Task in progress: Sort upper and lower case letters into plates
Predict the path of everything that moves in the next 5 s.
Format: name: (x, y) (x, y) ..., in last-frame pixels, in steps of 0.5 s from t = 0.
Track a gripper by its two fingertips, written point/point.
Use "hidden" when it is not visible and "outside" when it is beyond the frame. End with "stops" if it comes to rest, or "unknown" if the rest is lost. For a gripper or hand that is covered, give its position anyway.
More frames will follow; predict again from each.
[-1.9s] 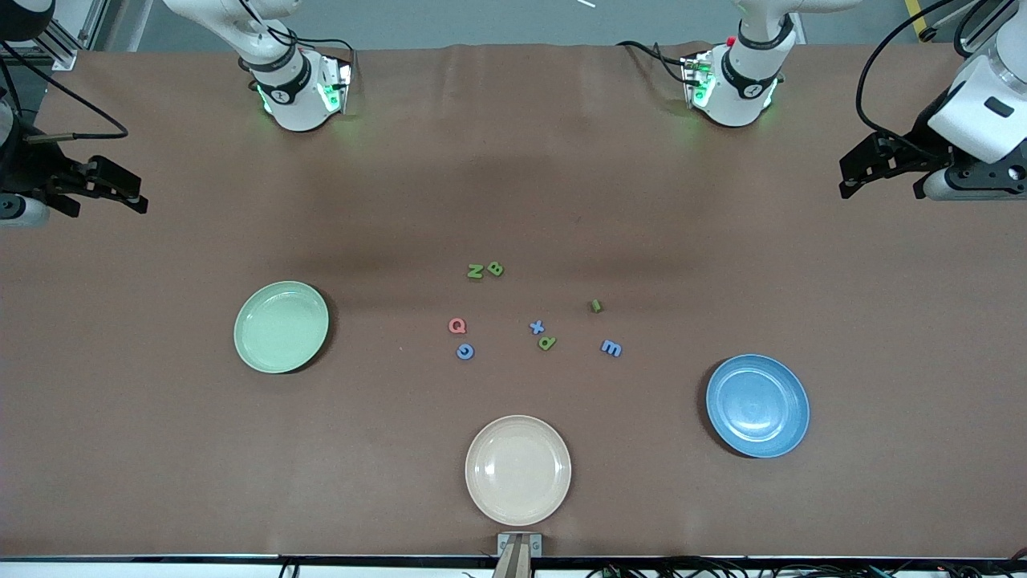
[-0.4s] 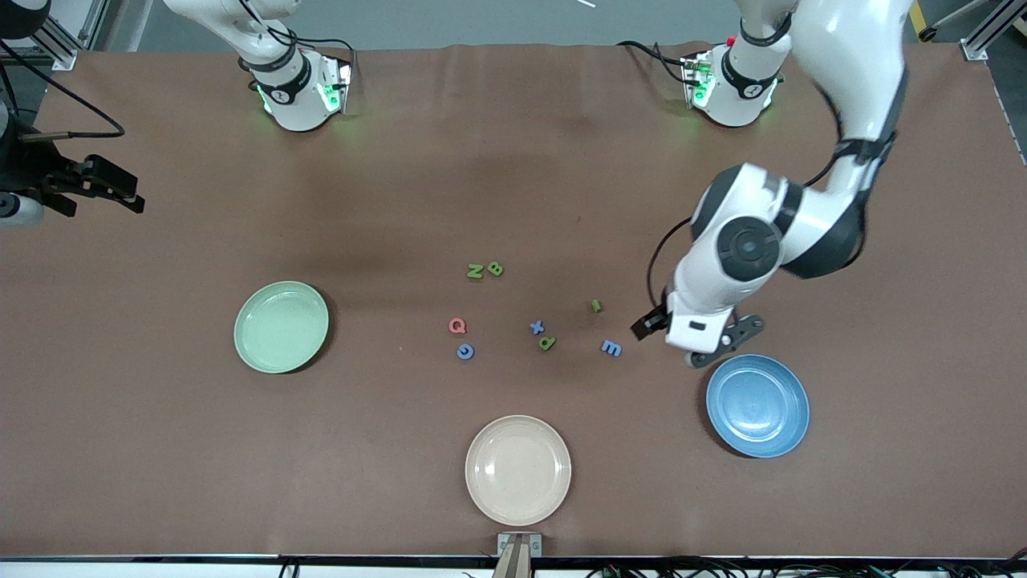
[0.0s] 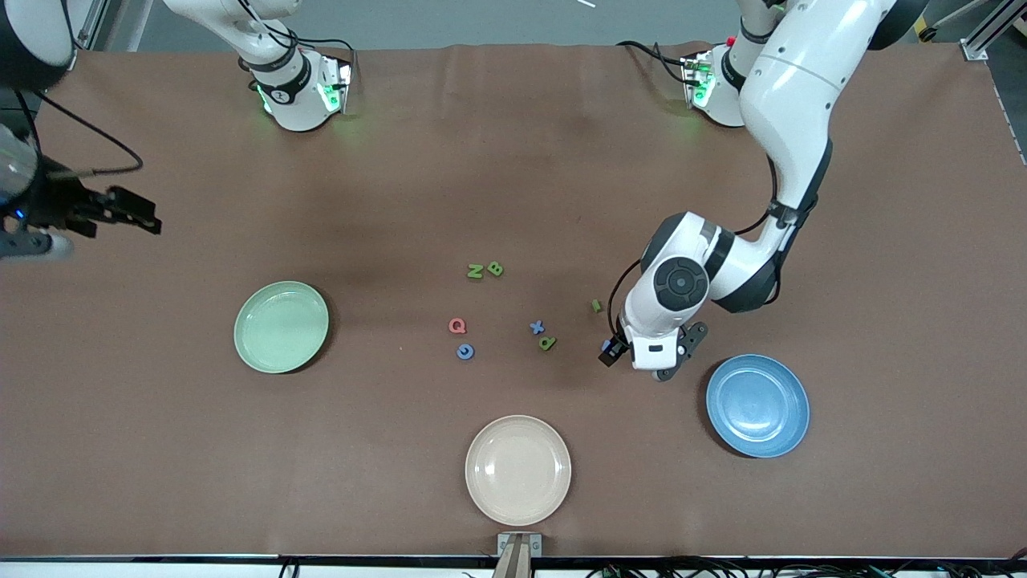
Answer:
red letter Q: (457, 326) (457, 326) (457, 326) (457, 326) hidden hidden (343, 352) hidden hidden (284, 310) hidden
blue letter m: (611, 347) (611, 347) hidden hidden hidden hidden hidden (764, 384) stops
robot's left gripper: (610, 355)/(635, 324) (607, 355)/(625, 330) (605, 356)/(620, 335) (625, 361)/(632, 352) (727, 369)/(738, 363) (778, 381)/(789, 376) (761, 390)/(785, 378) (678, 364)/(712, 341) (603, 331)/(631, 313) (583, 308)/(606, 295) (600, 312)/(604, 310)
robot's right gripper: (102, 235)/(161, 232) (203, 281)/(257, 282) (363, 315)/(410, 319) (432, 327)/(468, 330) (438, 329)/(471, 331) (450, 326)/(468, 327) (403, 339)/(420, 339) (277, 333)/(294, 331) (276, 311)/(292, 308) (270, 309)/(298, 305) (307, 329)/(351, 328)

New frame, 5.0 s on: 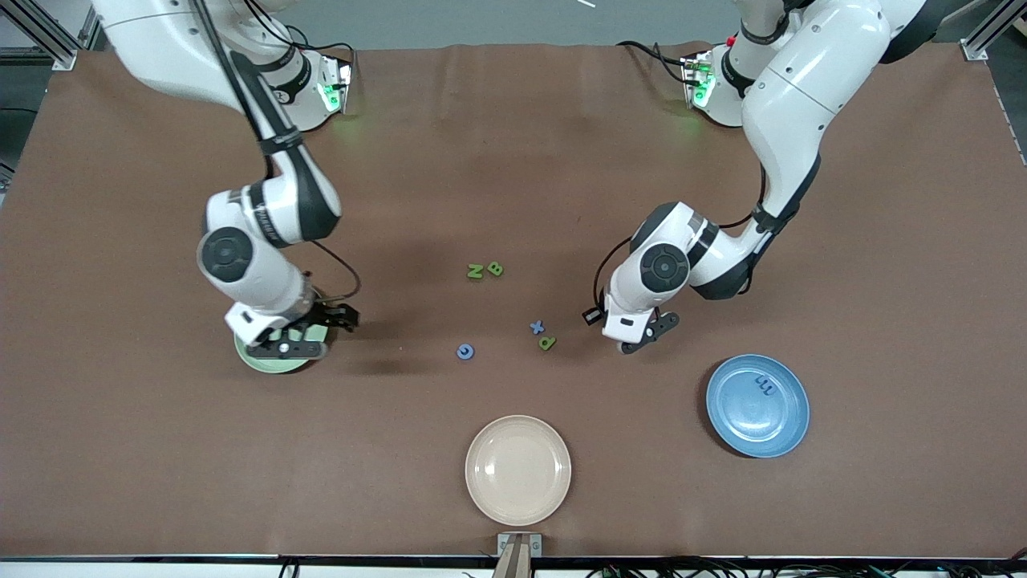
blue letter G: (465, 352) (465, 352) (465, 352) (465, 352) (451, 354) (401, 361) (343, 341) (308, 311) stops
robot's left gripper: (600, 312)/(604, 309) (679, 362)/(683, 359) (752, 385)/(757, 383) (734, 393)/(759, 383) (709, 374)/(756, 360) (612, 341)/(654, 328) (563, 355)/(591, 334) (546, 362)/(571, 341) (538, 352)/(561, 333) (543, 348)/(560, 334) (550, 354)/(563, 345)
robot's right gripper: (305, 328)/(349, 328) (408, 331)/(447, 346) (442, 344)/(477, 364) (459, 342)/(482, 354) (461, 349)/(473, 355) (419, 362)/(433, 367) (318, 330)/(333, 332) (301, 305)/(315, 306) (286, 308)/(326, 311) (373, 288)/(413, 293) (430, 291)/(470, 296)

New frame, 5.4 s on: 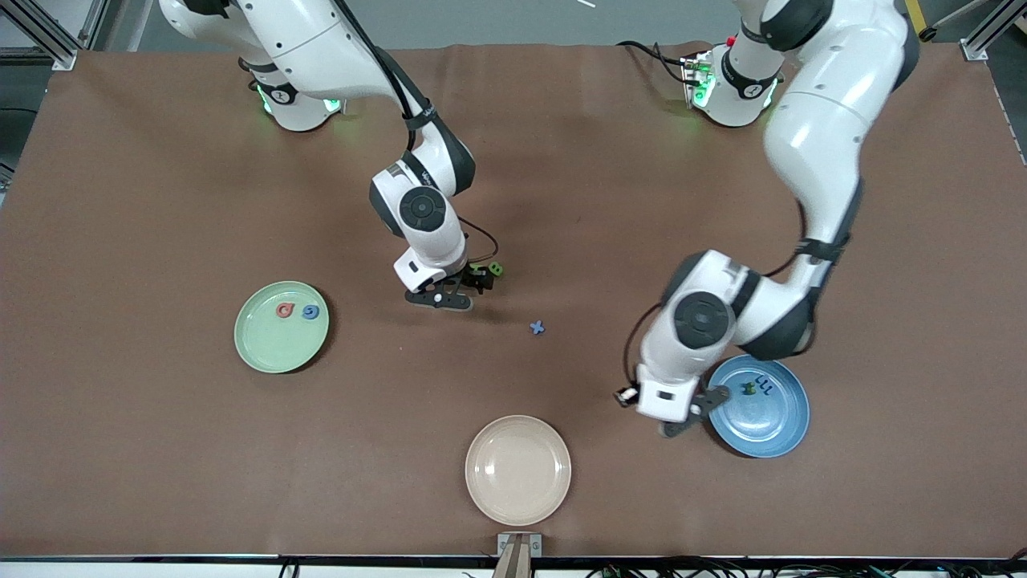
green letter N: (475, 271) hidden hidden hidden hidden hidden hidden hidden hidden hidden (265, 323)
robot's left gripper: (632, 398)/(647, 389) (709, 398)/(724, 391) (727, 399)/(750, 390) (657, 390)/(696, 371) (556, 341)/(595, 325) (534, 331)/(563, 318) (531, 332)/(553, 321) (536, 332)/(546, 327) (588, 365)/(598, 359) (700, 386)/(711, 382) (735, 396)/(747, 392)
robot's right gripper: (441, 285)/(481, 289) (445, 276)/(483, 280) (446, 274)/(484, 279) (452, 271)/(488, 276) (463, 272)/(479, 274) (419, 290)/(435, 292) (271, 318)/(287, 315) (247, 324)/(262, 321) (246, 328)/(274, 322) (312, 317)/(352, 316) (425, 272)/(462, 287)

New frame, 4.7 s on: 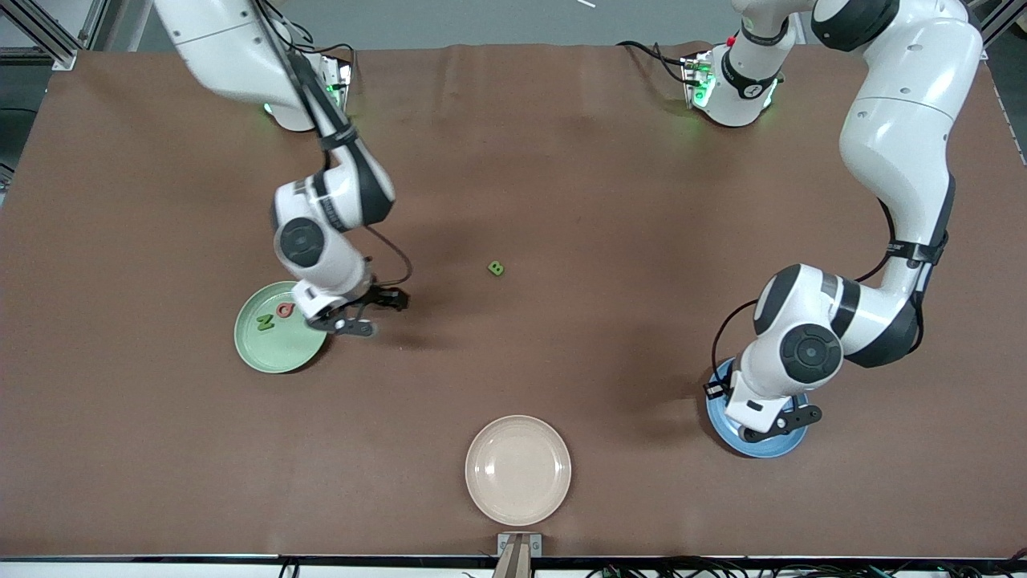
green letter B: (496, 268) (496, 268) hidden (496, 268) (496, 268) hidden hidden hidden hidden (294, 334) (294, 334)
robot's left gripper: (723, 388)/(734, 384) (743, 403)/(755, 401) (760, 424)/(795, 417) (855, 406)/(913, 398) (882, 326)/(949, 315) (868, 272)/(937, 260) (866, 233)/(932, 224) (852, 198)/(918, 191) (842, 193)/(909, 188) (838, 190)/(905, 186) (834, 189)/(901, 186)
robot's right gripper: (359, 301)/(399, 306) (450, 263)/(485, 281) (472, 263)/(502, 281) (480, 259)/(505, 274) (485, 262)/(502, 272) (465, 277)/(479, 284) (348, 314)/(364, 318) (270, 336)/(286, 336) (281, 333)/(301, 333) (231, 334)/(276, 330) (127, 308)/(183, 305)

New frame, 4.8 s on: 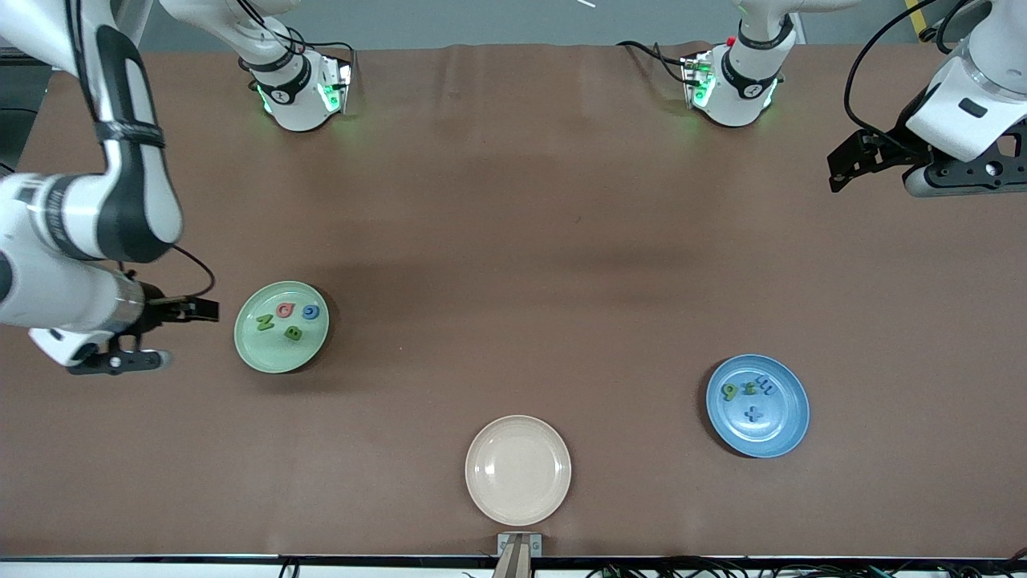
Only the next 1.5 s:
robot's right gripper: (166, 321)/(217, 317) (95, 302)/(155, 299) (99, 302)/(159, 299) (81, 277)/(141, 274)

